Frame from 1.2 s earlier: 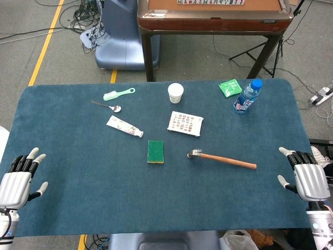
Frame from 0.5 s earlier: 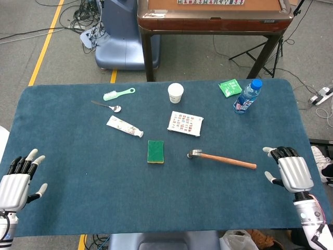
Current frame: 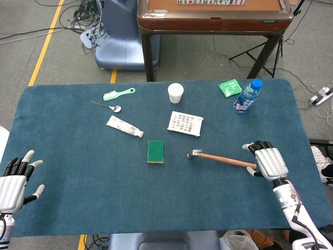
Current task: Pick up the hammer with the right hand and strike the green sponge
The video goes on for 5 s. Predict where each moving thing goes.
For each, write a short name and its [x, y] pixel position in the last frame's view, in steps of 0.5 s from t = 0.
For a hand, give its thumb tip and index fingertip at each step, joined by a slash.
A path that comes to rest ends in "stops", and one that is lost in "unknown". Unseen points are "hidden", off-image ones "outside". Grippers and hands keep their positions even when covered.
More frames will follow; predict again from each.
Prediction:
claw hammer with wooden handle: [220, 159] [220, 159] [220, 159] [220, 159] [220, 159] [220, 159] [220, 158] [221, 156] [222, 150] [221, 146] [215, 142]
right robot hand: [248, 168]/[243, 147] [225, 165]/[219, 147] [212, 164]/[207, 148] [211, 165]/[207, 152] [210, 161]/[206, 153] [210, 160]/[206, 154] [211, 159]/[207, 153] [211, 157]/[207, 151] [211, 153]/[207, 147] [208, 149]/[204, 143] [203, 145]/[197, 139]

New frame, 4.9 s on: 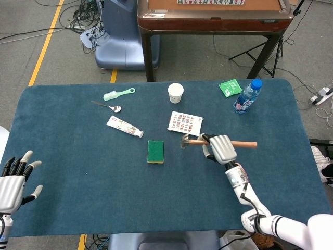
claw hammer with wooden handle: [216, 143] [206, 141] [194, 142] [186, 143] [187, 138] [188, 140] [187, 143] [198, 141] [211, 143] [214, 147] [213, 153]
left robot hand: [41, 185]/[41, 162] [40, 186]/[39, 162] [37, 187]/[35, 164] [36, 189]/[34, 165] [38, 187]/[36, 164] [38, 188]/[37, 165] [37, 189]/[35, 166] [39, 189]/[38, 166] [42, 189]/[42, 166] stops
right robot hand: [204, 145]/[198, 139] [195, 145]/[188, 139] [183, 146]/[177, 139] [175, 147]/[170, 141] [176, 142]/[170, 136] [177, 143]/[172, 137] [176, 146]/[170, 140] [186, 144]/[180, 138] [199, 145]/[194, 138] [203, 149]/[198, 143] [208, 154]/[205, 136]

